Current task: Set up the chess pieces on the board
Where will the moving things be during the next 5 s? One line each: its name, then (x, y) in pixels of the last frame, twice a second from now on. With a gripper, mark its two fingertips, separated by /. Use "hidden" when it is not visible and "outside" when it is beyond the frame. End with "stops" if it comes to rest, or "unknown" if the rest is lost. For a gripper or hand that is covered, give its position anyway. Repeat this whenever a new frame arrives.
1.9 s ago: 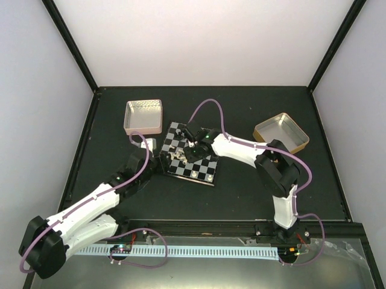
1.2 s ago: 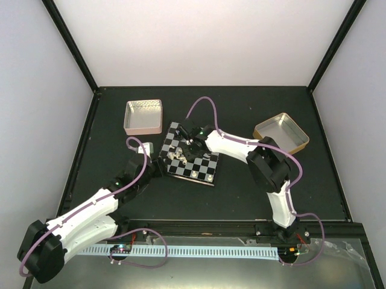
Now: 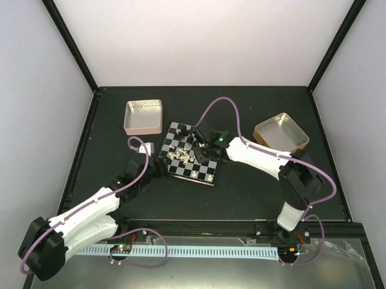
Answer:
right gripper: (197, 158)/(200, 161) (204, 169)/(209, 172) (206, 171)/(210, 173) (206, 172)/(210, 173) (202, 165)/(207, 168) (190, 157)/(195, 161) (188, 158)/(193, 162) (187, 159)/(191, 162) (190, 158)/(194, 161) (197, 163)/(200, 166) (199, 167)/(204, 170)

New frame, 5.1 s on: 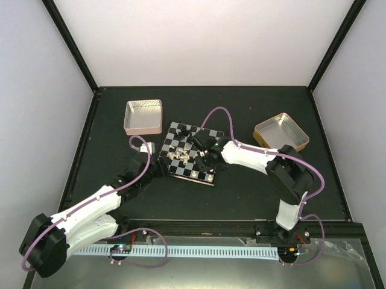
white pawn: (170, 155) (170, 155) (170, 155) (170, 155) (170, 155) (170, 155) (170, 155) (170, 155) (170, 155) (176, 153) (186, 148)
left gripper: (164, 159)/(167, 169) (164, 159)/(167, 169) (164, 159)/(167, 169) (164, 159)/(167, 169) (164, 159)/(167, 169) (164, 159)/(167, 169) (164, 159)/(167, 169) (164, 159)/(167, 169) (166, 157)/(169, 166) (177, 150)/(178, 157) (190, 144)/(191, 147)
right gripper: (200, 168)/(204, 170) (199, 168)/(204, 170) (196, 165)/(202, 168) (189, 155)/(194, 158) (189, 157)/(194, 160) (190, 159)/(195, 162) (191, 160)/(197, 163) (193, 162)/(198, 164) (195, 162)/(200, 165) (195, 155)/(199, 161) (192, 146)/(194, 154)

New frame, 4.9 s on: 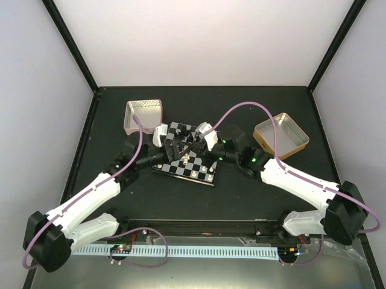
white pawn: (186, 148) hidden hidden hidden hidden (188, 140) (187, 134) (186, 132) (186, 133) (194, 137) hidden
left gripper: (189, 144)/(190, 148) (192, 144)/(192, 147) (193, 144)/(193, 147) (192, 144)/(192, 147) (189, 142)/(189, 145) (188, 133)/(188, 137) (187, 130)/(187, 134) (186, 127)/(186, 133) (182, 127)/(181, 135) (163, 133)/(161, 146) (150, 145)/(156, 160)
right gripper: (192, 146)/(194, 154) (190, 146)/(192, 154) (187, 147)/(189, 154) (186, 147)/(188, 153) (191, 144)/(189, 151) (192, 135)/(191, 138) (189, 134)/(188, 137) (189, 132)/(187, 135) (189, 132)/(188, 135) (195, 139)/(195, 143) (193, 156)/(197, 160)

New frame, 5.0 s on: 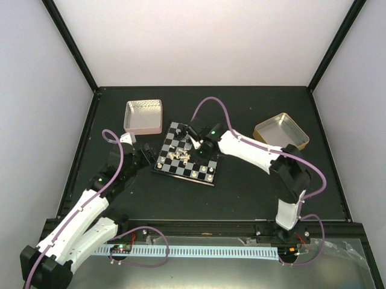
left gripper: (150, 145)/(156, 160) (151, 151)/(156, 163) (152, 151)/(156, 164) (154, 152)/(159, 164) (163, 150)/(165, 160) (174, 145)/(173, 151) (174, 151)/(171, 156) (175, 152)/(172, 157) (176, 153)/(173, 158) (175, 152)/(173, 156) (175, 146)/(173, 151)
right gripper: (193, 156)/(197, 160) (191, 166)/(195, 169) (191, 166)/(196, 169) (191, 162)/(196, 166) (205, 161)/(210, 166) (212, 161)/(215, 168) (210, 164)/(213, 170) (209, 164)/(213, 170) (209, 164)/(212, 170) (208, 163)/(211, 170) (204, 158)/(207, 167)

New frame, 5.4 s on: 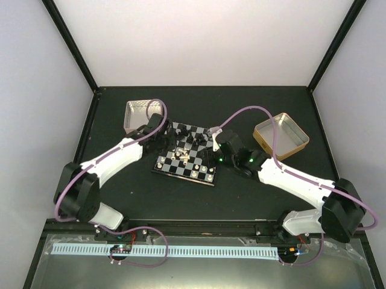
white knight: hidden (190, 143) (191, 144) hidden hidden hidden hidden hidden hidden (201, 175) (201, 175)
left gripper: (175, 143)/(174, 148) (191, 139)/(189, 143) (192, 140)/(191, 145) (178, 139)/(175, 147) (156, 142)/(159, 155) (155, 145)/(156, 159) stops
right gripper: (201, 155)/(204, 164) (192, 145)/(192, 152) (191, 145)/(191, 149) (198, 156)/(200, 160) (201, 169)/(205, 172) (197, 173)/(201, 176) stops

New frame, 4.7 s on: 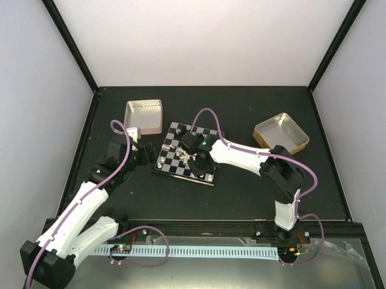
tall white chess piece: (185, 160) (185, 160) (185, 160) (185, 160) (185, 160) hidden hidden hidden (180, 163) (176, 166) (169, 170)
left gripper: (154, 145)/(156, 160) (154, 145)/(156, 160) (154, 145)/(156, 160) (154, 145)/(155, 160) (152, 145)/(154, 159) (148, 145)/(151, 159) (148, 146)/(151, 160) (153, 148)/(156, 161) (172, 152)/(172, 159) (178, 154)/(176, 158) (176, 150)/(175, 155)
right gripper: (195, 173)/(201, 175) (196, 173)/(201, 176) (191, 167)/(197, 169) (181, 155)/(186, 158) (180, 159)/(185, 161) (180, 162)/(185, 164) (182, 163)/(186, 166) (183, 163)/(186, 166) (177, 157)/(178, 161) (176, 158)/(177, 162) (174, 157)/(176, 162)

